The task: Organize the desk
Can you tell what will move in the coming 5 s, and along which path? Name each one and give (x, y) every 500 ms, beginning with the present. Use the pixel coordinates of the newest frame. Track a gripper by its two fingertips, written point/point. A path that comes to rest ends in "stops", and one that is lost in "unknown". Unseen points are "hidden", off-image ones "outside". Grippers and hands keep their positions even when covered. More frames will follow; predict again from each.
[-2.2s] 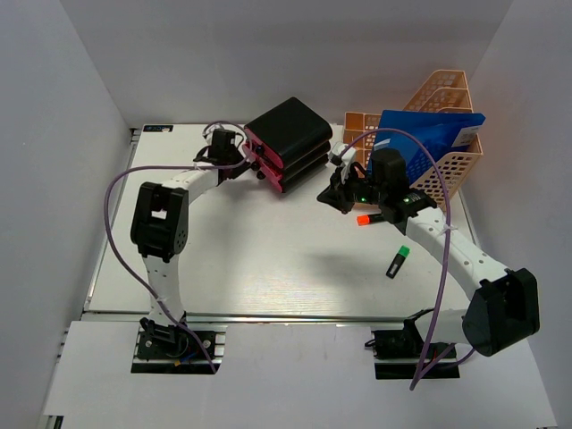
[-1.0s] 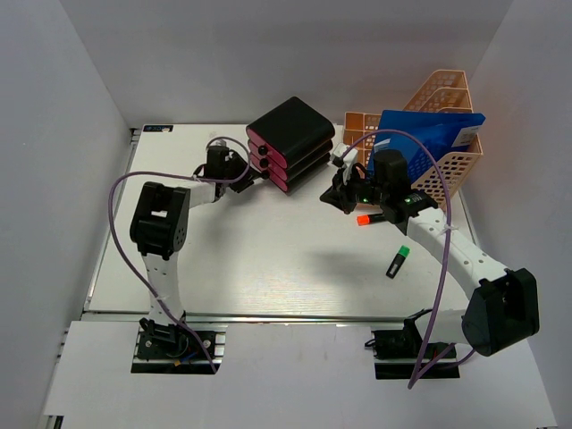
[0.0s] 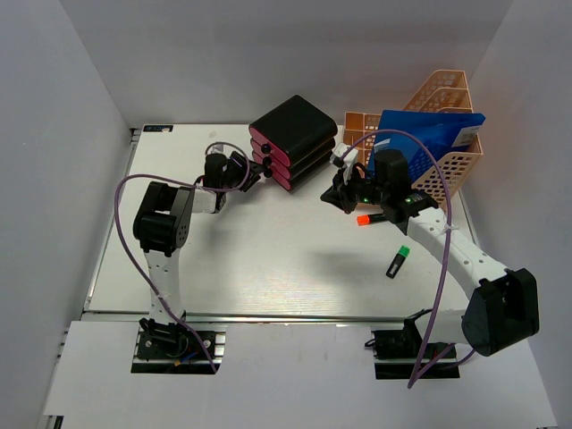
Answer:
pink drawer with black knob: (290, 164) (290, 164) (290, 164) (290, 164) (289, 165) (278, 172) (271, 178) stops
robot's left gripper: (259, 176)/(265, 167) (262, 180)/(268, 171) (264, 178)/(269, 167) (266, 174)/(269, 167) (266, 173)/(268, 168) (258, 183)/(260, 178) (247, 193)/(252, 184) (238, 192)/(247, 179) (223, 186)/(223, 186) (214, 196)/(224, 197) (211, 197)/(223, 198)
robot's right gripper: (321, 196)/(321, 196) (321, 196)/(321, 196) (321, 196)/(321, 196) (321, 196)/(321, 196) (321, 196)/(321, 196) (321, 196)/(321, 196) (321, 200)/(321, 200) (319, 226)/(321, 210) (333, 236)/(335, 226) (383, 253)/(384, 233) (408, 268)/(398, 249)

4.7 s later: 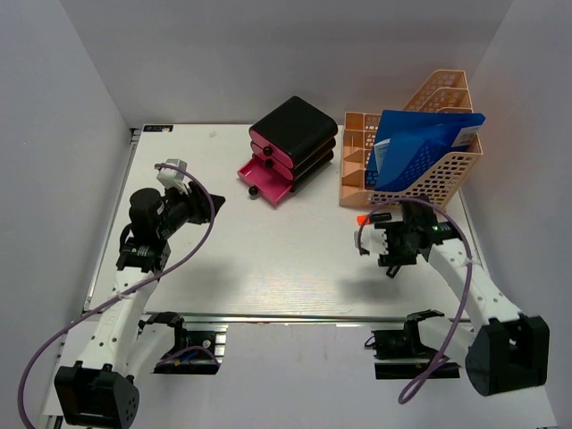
green-capped black highlighter: (398, 262) hidden hidden hidden hidden hidden (322, 227) (300, 218) hidden hidden (265, 186)
robot's left gripper: (213, 196)/(224, 197) (211, 197)/(223, 199) (211, 197)/(223, 199) (211, 197)/(223, 199) (211, 198)/(222, 199) (210, 198)/(222, 199) (209, 196)/(220, 197) (194, 195)/(209, 196) stops
robot's right gripper: (397, 256)/(394, 234) (408, 273)/(396, 255) (410, 271)/(398, 255) (408, 271)/(397, 256) (402, 263)/(395, 255) (390, 261)/(384, 255) (334, 240)/(332, 232) (273, 209)/(276, 202) (261, 184)/(265, 178) (263, 183)/(270, 173) (279, 202)/(279, 202)

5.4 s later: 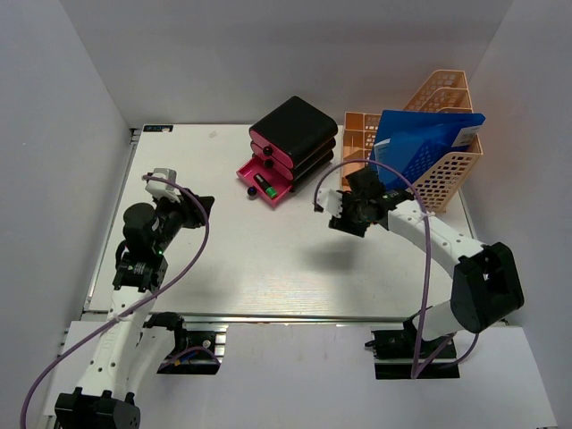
orange-capped black highlighter: hidden hidden (374, 218) (374, 218) (374, 218) (360, 230) (304, 206) (260, 200) hidden hidden (276, 183)
robot's left gripper: (198, 195)/(212, 196) (199, 194)/(213, 196) (199, 194)/(213, 196) (199, 194)/(214, 196) (201, 195)/(215, 197) (201, 195)/(215, 197) (200, 195)/(214, 196) (197, 194)/(212, 195) (197, 195)/(212, 196) (199, 195)/(211, 196) (231, 212)/(231, 212)
robot's right gripper: (348, 229)/(351, 212) (377, 229)/(377, 210) (373, 227)/(371, 209) (376, 228)/(373, 212) (378, 224)/(375, 211) (369, 233)/(367, 226) (304, 210)/(304, 202) (259, 197)/(261, 190) (262, 182)/(266, 176) (262, 182)/(263, 182) (297, 209)/(297, 209)

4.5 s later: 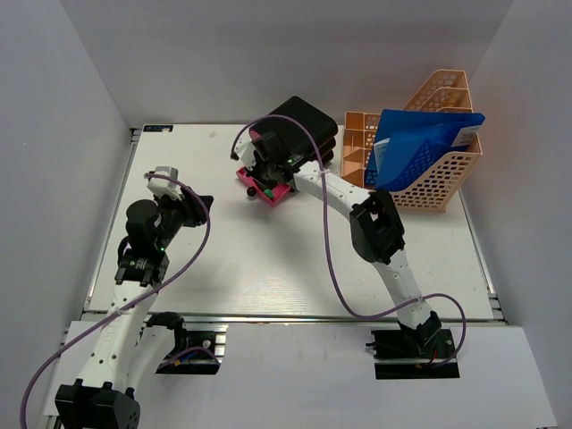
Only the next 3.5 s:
green-capped black highlighter: (263, 188) (263, 188) (263, 188) (264, 185) (272, 179) hidden hidden hidden
pink drawer with black knob: (271, 178) (271, 178) (271, 178) (272, 177) (281, 170) (291, 165) stops
robot's left gripper: (198, 195)/(212, 196) (230, 210)/(230, 210) (240, 212)/(240, 212) (246, 201)/(250, 198) (254, 194)/(260, 189) (260, 188)/(267, 181) (253, 206)/(257, 202) (223, 201)/(247, 203)
robot's right gripper: (262, 181)/(263, 180) (294, 206)/(294, 206) (311, 214)/(311, 214) (319, 206)/(319, 206) (323, 204)/(323, 204) (325, 203)/(325, 203) (329, 200)/(329, 200) (346, 206)/(357, 194)

